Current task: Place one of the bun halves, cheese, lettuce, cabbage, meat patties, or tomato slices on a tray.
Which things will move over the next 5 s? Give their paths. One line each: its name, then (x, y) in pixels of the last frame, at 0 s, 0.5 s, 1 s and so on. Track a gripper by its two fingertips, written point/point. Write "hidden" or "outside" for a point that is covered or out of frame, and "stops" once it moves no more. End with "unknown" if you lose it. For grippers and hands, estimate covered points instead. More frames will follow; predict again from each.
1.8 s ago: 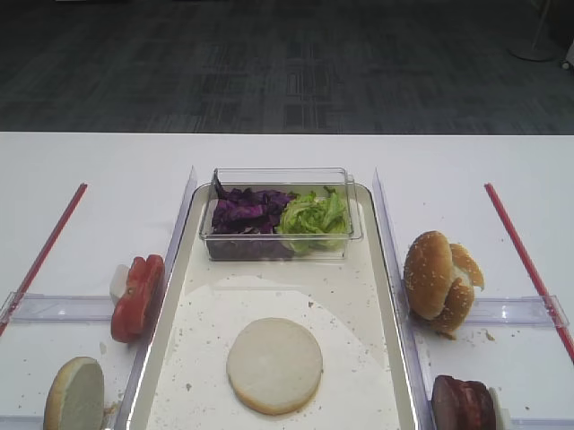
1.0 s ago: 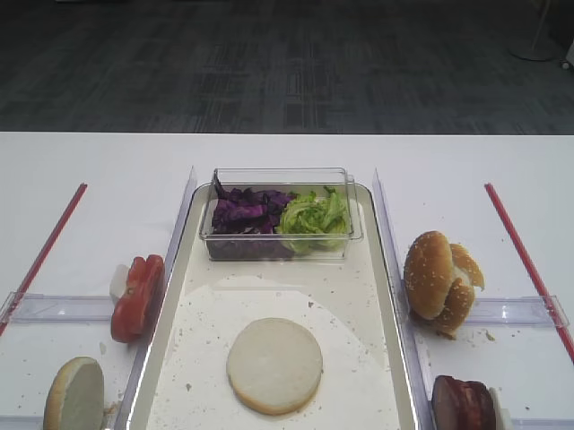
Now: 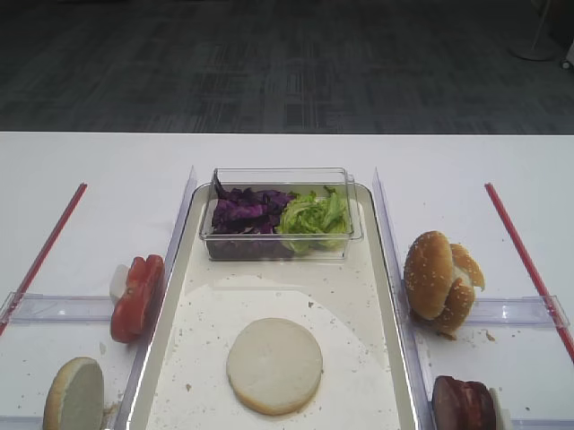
robot's right gripper: outside outside (533, 239)/outside (491, 182)/(547, 184) (468, 175)/(523, 178) (336, 189)/(387, 186) (274, 202)/(324, 197) (281, 209)/(325, 204) (294, 214)/(330, 207) (301, 213)/(331, 207) (307, 224)/(329, 219)

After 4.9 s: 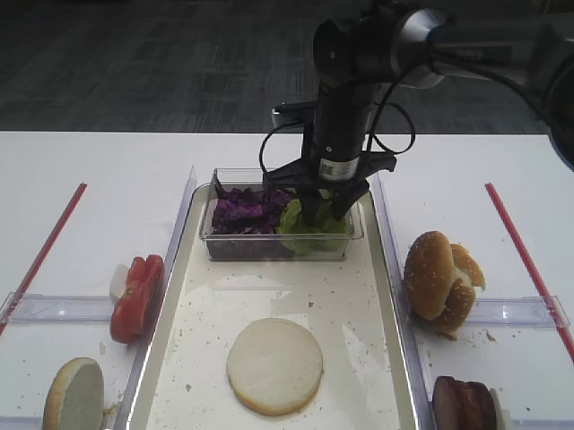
green lettuce leaf: (310, 215) (311, 215) (310, 212) (301, 200) (293, 200) (286, 203) (303, 241) (338, 306) (297, 349) (281, 360) (281, 364)
robot's right gripper: (305, 224)/(329, 219) (320, 220)/(325, 219) (318, 205)/(321, 205) (295, 156)/(298, 155) (292, 139)/(296, 139) (274, 130)/(278, 129) (323, 191)/(327, 190) (349, 270)/(353, 268) (287, 300)/(291, 298) (269, 310)/(274, 308) (263, 332)/(267, 330)

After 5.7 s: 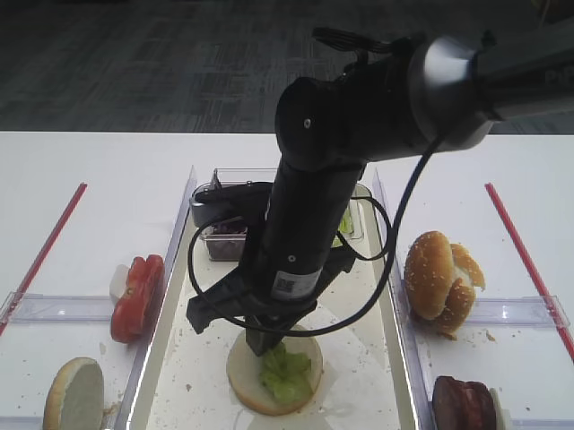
robot's right gripper: (246, 351)/(254, 347) (221, 371)/(280, 339) (215, 362)/(276, 330) (199, 261)/(263, 232) (237, 212)/(299, 195) (439, 139)/(499, 136) (509, 128)/(572, 133) (521, 183)/outside outside outside outside

